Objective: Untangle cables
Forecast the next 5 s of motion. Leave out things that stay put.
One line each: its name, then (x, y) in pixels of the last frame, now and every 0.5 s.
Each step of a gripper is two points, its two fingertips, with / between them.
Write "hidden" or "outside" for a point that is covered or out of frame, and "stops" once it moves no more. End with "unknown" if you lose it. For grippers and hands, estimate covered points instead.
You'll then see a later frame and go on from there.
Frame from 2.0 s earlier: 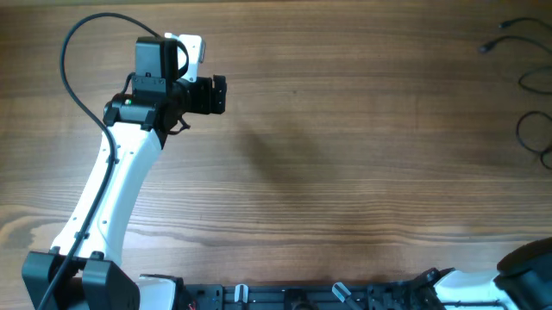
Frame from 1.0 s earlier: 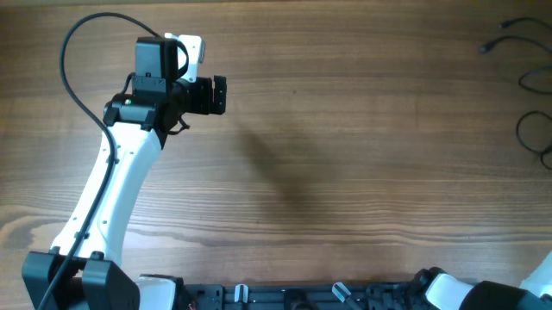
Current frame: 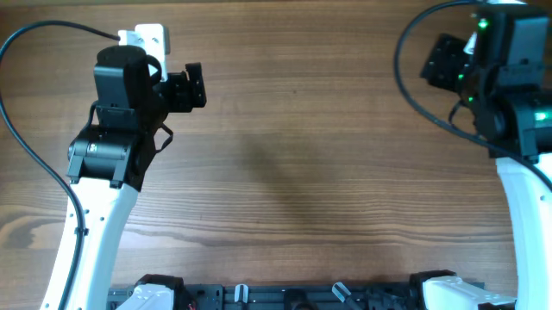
robot's left gripper: (151, 66)/(199, 66) (154, 62)/(201, 61) (172, 63)/(218, 63) (180, 67)/(224, 67) (183, 67)/(223, 71) (181, 63)/(224, 68) (180, 62)/(224, 67) (172, 60)/(216, 63) stops
robot's right gripper: (432, 47)/(473, 57) (391, 48)/(439, 53) (368, 53)/(415, 52) (360, 58)/(405, 57) (364, 53)/(398, 53) (358, 49)/(403, 50) stops

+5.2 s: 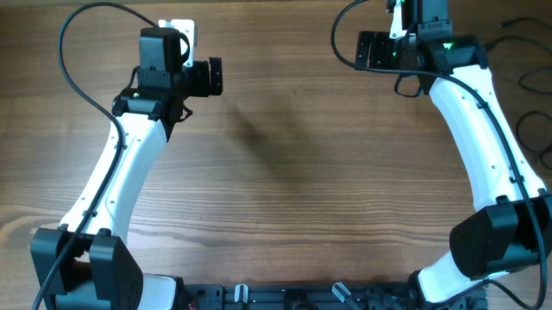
robot's left gripper: (173, 63)/(218, 66) (167, 86)/(211, 83) (163, 111)/(207, 108) (159, 133)/(203, 130) (155, 152)/(198, 149) (155, 159)/(198, 157) (153, 162)/(195, 159) (148, 163)/(191, 159) (143, 165)/(185, 159) stops

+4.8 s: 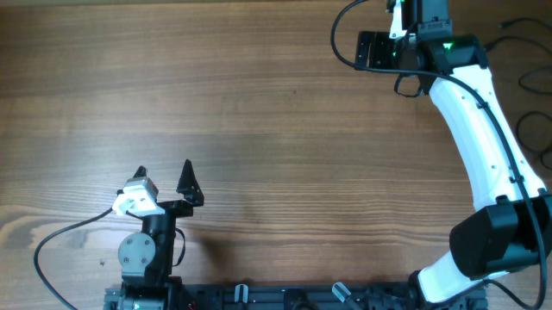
robot's right gripper: (358, 50)/(402, 52) (358, 50)/(402, 52) (358, 50)/(402, 52) (358, 50)/(402, 52) (358, 50)/(402, 52) (358, 50)/(402, 52) (363, 40)/(409, 41) (373, 46)/(420, 45) (386, 81)/(436, 78) (390, 132)/(440, 127) (398, 147)/(448, 143)

